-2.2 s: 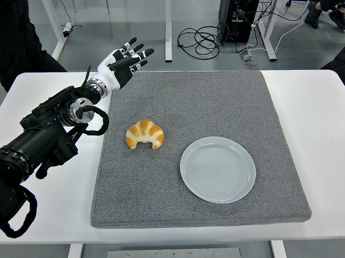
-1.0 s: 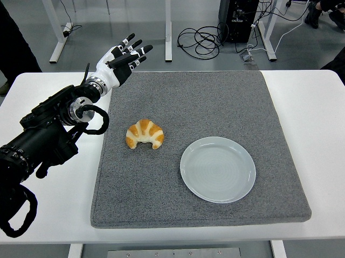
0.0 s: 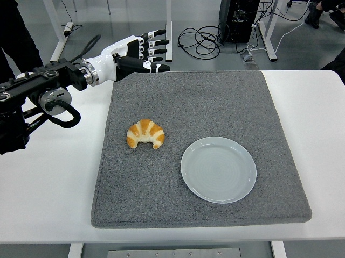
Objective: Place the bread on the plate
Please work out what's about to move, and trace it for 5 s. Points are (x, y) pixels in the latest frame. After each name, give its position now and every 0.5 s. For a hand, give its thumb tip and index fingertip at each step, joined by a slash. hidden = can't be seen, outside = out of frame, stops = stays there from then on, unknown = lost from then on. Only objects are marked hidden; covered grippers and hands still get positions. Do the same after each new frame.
croissant bread: (144, 133) (144, 133) (144, 133) (144, 133) (144, 133) (144, 133) (144, 133) (144, 133) (144, 133) (146, 128) (146, 96)
white and black robot hand: (169, 68)/(165, 31) (142, 71)/(142, 22) (128, 106)/(139, 55) (129, 132)/(148, 85) (133, 144)/(157, 101) (139, 143)/(161, 100) (144, 145)/(164, 102) (151, 147)/(169, 106) (147, 145)/(165, 103) (151, 140)/(165, 113) (151, 108)/(164, 91)

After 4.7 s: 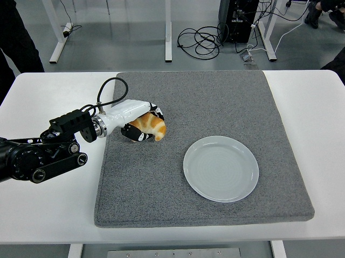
croissant bread: (147, 125) (145, 77) (141, 32) (151, 31) (231, 79) (253, 115) (235, 148) (219, 157) (211, 159) stops
white and black robot hand: (152, 136)/(163, 119) (151, 89)/(164, 72) (147, 46)/(162, 26) (157, 45)/(172, 25) (232, 92)/(253, 75) (252, 125)/(275, 112) (234, 156)/(256, 146) (219, 164)/(239, 155) (211, 168)/(234, 156) (207, 171)/(247, 143) (235, 159)/(282, 121)

